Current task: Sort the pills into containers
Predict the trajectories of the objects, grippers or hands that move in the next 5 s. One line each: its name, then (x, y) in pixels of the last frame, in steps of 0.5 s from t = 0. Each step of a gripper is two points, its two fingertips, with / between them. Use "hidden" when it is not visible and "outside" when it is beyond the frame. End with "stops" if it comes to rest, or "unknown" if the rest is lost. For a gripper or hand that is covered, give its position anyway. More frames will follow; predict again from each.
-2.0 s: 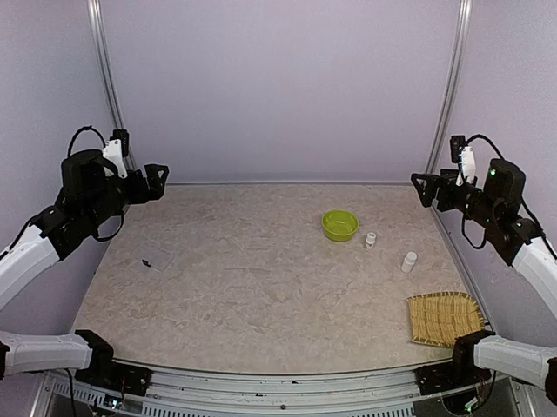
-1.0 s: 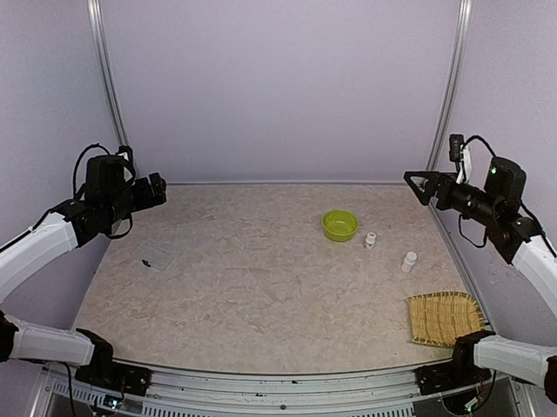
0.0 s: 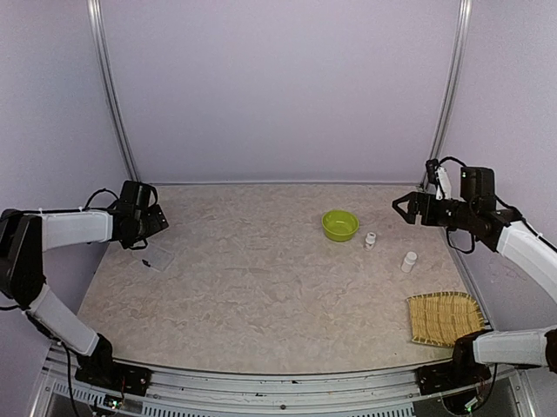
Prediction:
clear plastic pill organizer box: (153, 255) (153, 255) (153, 255) (157, 263) (161, 277) (161, 277) (163, 277) (172, 270) (187, 259) (196, 251) (195, 251)
robot's left gripper: (131, 235)/(158, 220) (130, 239)/(156, 224) (131, 244)/(155, 229) (143, 245)/(168, 231) (149, 254)/(175, 240) (145, 261)/(173, 245) (147, 281)/(174, 263) (163, 287)/(191, 269) (189, 274)/(217, 257) (214, 255)/(243, 240) (191, 216)/(221, 202)
robot's right gripper: (394, 204)/(417, 207) (390, 209)/(415, 211) (390, 211)/(414, 213) (390, 213)/(415, 214) (391, 213)/(416, 214) (391, 213)/(417, 214) (391, 213)/(417, 214) (391, 213)/(417, 214) (392, 214)/(418, 215) (387, 231)/(416, 229) (393, 221)/(425, 217)

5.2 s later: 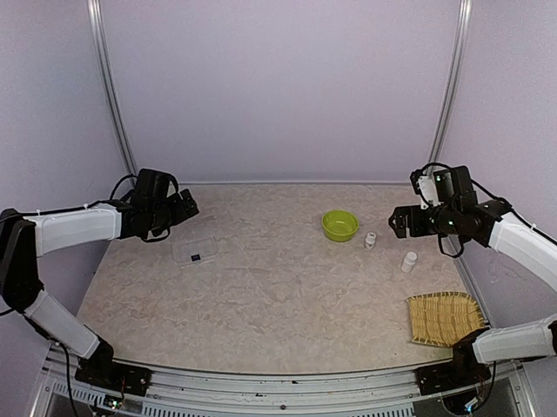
clear plastic pill organizer box: (195, 251) (195, 251) (195, 251) (204, 251) (236, 252) (254, 251) (257, 250) (257, 250) (258, 250) (266, 253) (286, 257)
robot's left gripper: (168, 220)/(196, 204) (159, 240)/(185, 226) (170, 245)/(192, 233) (180, 249)/(203, 239) (211, 255)/(235, 246) (231, 256)/(259, 250) (234, 240)/(262, 251) (228, 242)/(252, 259) (234, 251)/(253, 265) (242, 254)/(257, 267) (262, 260)/(275, 272)
robot's right gripper: (390, 221)/(421, 218) (384, 226)/(414, 223) (384, 225)/(413, 223) (383, 225)/(413, 223) (384, 225)/(413, 223) (385, 227)/(414, 224) (387, 228)/(417, 224) (386, 228)/(416, 225) (386, 228)/(415, 225) (385, 229)/(414, 225) (366, 232)/(385, 224)

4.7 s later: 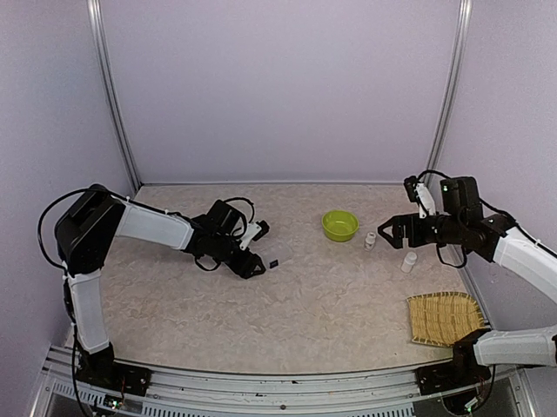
clear plastic pill organizer box: (272, 256) (296, 259) (310, 263) (310, 274) (309, 282) (309, 285) (309, 285) (308, 284) (307, 271) (305, 260) (302, 259)
robot's left gripper: (249, 259)/(263, 271) (275, 264)/(286, 277) (287, 263)/(296, 282) (287, 273)/(293, 292) (288, 283)/(292, 301) (288, 284)/(291, 303) (289, 283)/(291, 302) (288, 286)/(290, 304) (277, 257)/(285, 289) (268, 237)/(288, 281) (280, 241)/(291, 278)
robot's right gripper: (379, 230)/(405, 225) (357, 240)/(373, 229) (343, 246)/(355, 241) (345, 259)/(352, 239) (323, 291)/(325, 262) (321, 291)/(326, 263) (321, 295)/(323, 270) (320, 295)/(320, 277) (318, 278)/(323, 263) (313, 261)/(323, 255) (310, 260)/(322, 259)

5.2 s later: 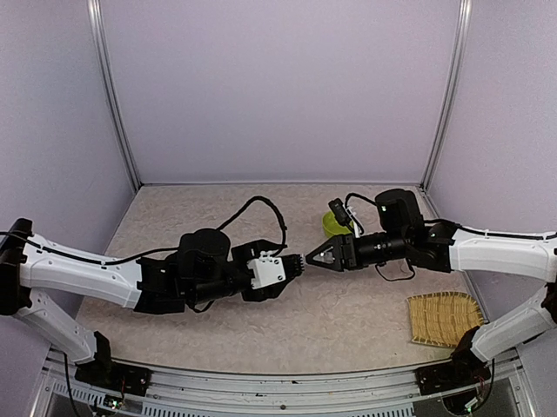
robot's left gripper: (285, 247)/(292, 277) (290, 252)/(295, 274) (292, 254)/(295, 271) (293, 257)/(295, 268) (294, 261)/(296, 270) (285, 236)/(293, 266) (287, 246)/(296, 281) (286, 246)/(295, 278) (283, 239)/(293, 269) (287, 247)/(294, 272) (289, 252)/(294, 275)

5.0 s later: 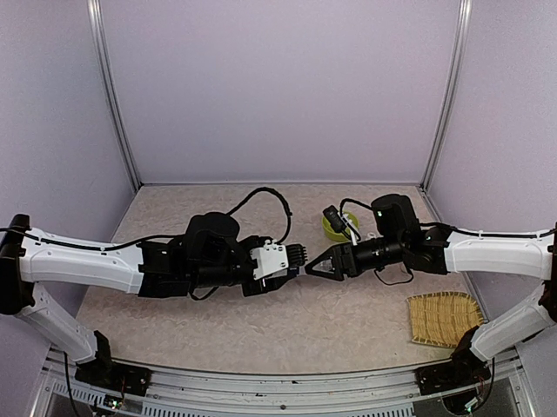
clear plastic pill organizer box: (300, 267) (300, 268) (300, 268) (300, 269) (299, 269) (300, 271) (300, 272) (302, 278) (305, 288) (304, 283) (301, 280)
robot's left gripper: (289, 251)/(294, 276) (291, 258)/(296, 282) (292, 257)/(296, 274) (291, 252)/(295, 269) (292, 254)/(295, 269) (293, 267)/(293, 270) (293, 270)/(293, 272) (293, 268)/(293, 270) (291, 268)/(292, 269) (290, 263)/(290, 264) (288, 259)/(288, 260)
robot's right gripper: (307, 270)/(317, 267) (307, 271)/(316, 268) (306, 269)/(316, 266) (306, 273)/(316, 269) (306, 273)/(316, 270) (306, 274)/(316, 270) (307, 276)/(317, 272) (304, 277)/(320, 270) (309, 278)/(327, 267) (310, 288)/(327, 276) (312, 293)/(324, 284)

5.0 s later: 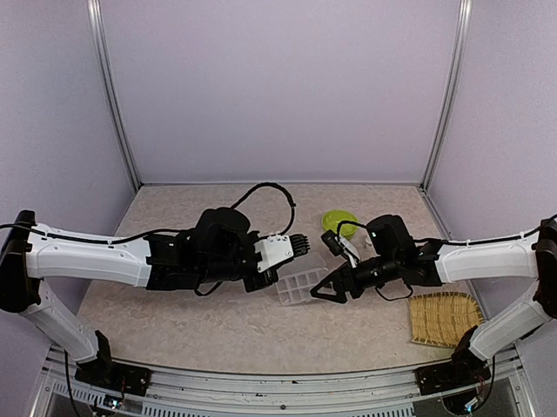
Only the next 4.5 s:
robot's left gripper: (288, 259)/(288, 260) (286, 257)/(286, 258) (284, 253)/(286, 258) (278, 237)/(287, 261) (285, 240)/(294, 263) (290, 245)/(299, 268) (295, 252)/(302, 275) (298, 255)/(304, 278) (291, 243)/(301, 267) (279, 231)/(292, 256)
robot's right gripper: (312, 293)/(323, 284) (316, 292)/(320, 289) (316, 292)/(319, 290) (316, 295)/(318, 292) (319, 293)/(320, 290) (320, 298)/(321, 295) (320, 300)/(321, 297) (321, 301)/(323, 298) (320, 300)/(321, 297) (313, 303)/(315, 300)

